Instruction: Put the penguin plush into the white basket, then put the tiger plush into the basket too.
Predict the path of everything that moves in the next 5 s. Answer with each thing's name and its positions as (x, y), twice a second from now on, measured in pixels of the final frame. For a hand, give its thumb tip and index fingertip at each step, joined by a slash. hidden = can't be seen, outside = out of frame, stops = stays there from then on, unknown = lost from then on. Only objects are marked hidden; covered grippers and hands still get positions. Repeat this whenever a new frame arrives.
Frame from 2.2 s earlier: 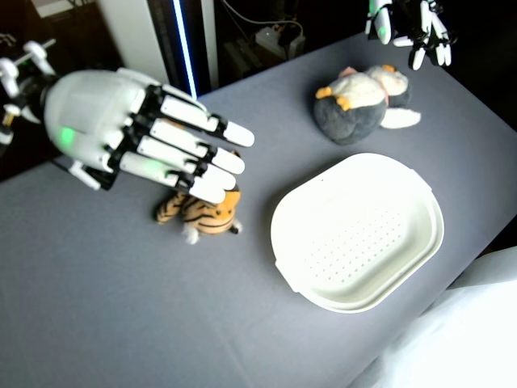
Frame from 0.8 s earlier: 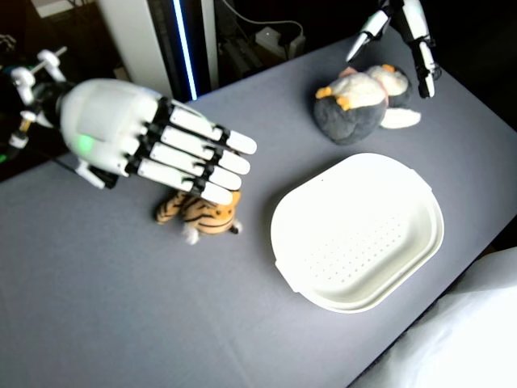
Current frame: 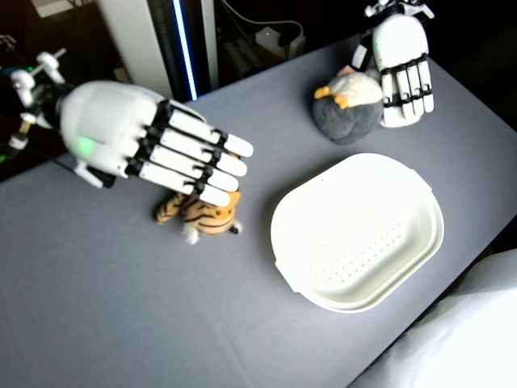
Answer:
grey and white penguin plush: (364, 104) (370, 104) (376, 104) (391, 118) (406, 131) (420, 145) (412, 155) (405, 166) (406, 178) (411, 189) (410, 187)
right robot hand: (355, 71)/(391, 121) (362, 75)/(395, 123) (371, 78)/(406, 117) (390, 93)/(425, 133) (409, 108)/(444, 149) (428, 124)/(464, 165) (418, 129)/(453, 179) (408, 136)/(442, 193) (405, 147)/(432, 203) (408, 155)/(424, 195) (414, 135)/(410, 160)

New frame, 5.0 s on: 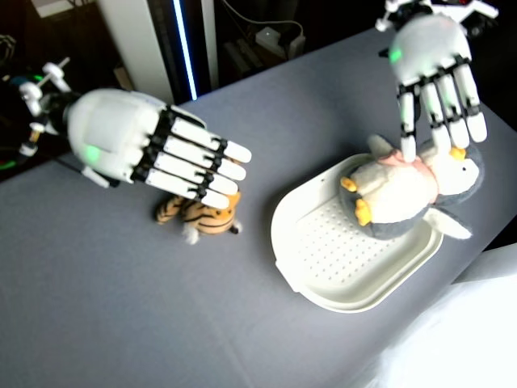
left robot hand: (206, 135)/(250, 157) (206, 135)/(249, 156) (206, 134)/(249, 154) (205, 133)/(248, 154) (204, 134)/(247, 155) (203, 134)/(245, 156) (196, 132)/(238, 150) (180, 120)/(222, 125) (172, 128)/(208, 141) (173, 134)/(205, 150) (185, 141)/(217, 153)
right robot hand: (414, 135)/(410, 160) (420, 101)/(419, 123) (419, 78)/(416, 97) (413, 65)/(420, 78) (381, 66)/(428, 65) (356, 67)/(433, 55) (355, 68)/(429, 56) (355, 68)/(427, 57) (354, 70)/(424, 60) (353, 71)/(422, 63) (353, 72)/(421, 64)

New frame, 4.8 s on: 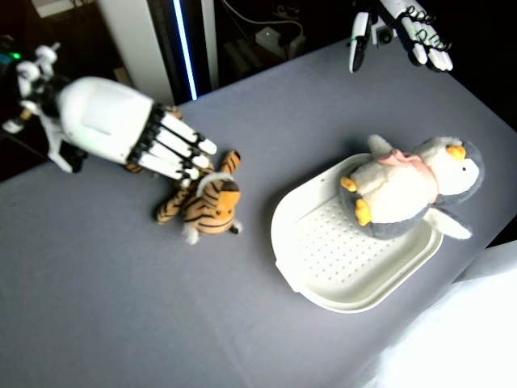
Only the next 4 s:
orange striped tiger plush: (191, 180) (193, 181) (204, 188) (214, 196) (265, 208) (325, 221) (336, 238) stops
left robot hand: (181, 136)/(214, 150) (192, 149)/(222, 157) (201, 155)/(233, 154) (210, 161)/(243, 151) (256, 171)/(291, 150) (311, 182)/(349, 150) (331, 169)/(372, 163) (267, 127)/(315, 140) (213, 107)/(255, 126)
right robot hand: (352, 72)/(421, 64) (353, 71)/(422, 64) (353, 70)/(421, 65) (353, 70)/(421, 65) (354, 70)/(421, 65) (355, 71)/(422, 64) (357, 70)/(423, 64) (360, 66)/(432, 54) (368, 59)/(454, 34)

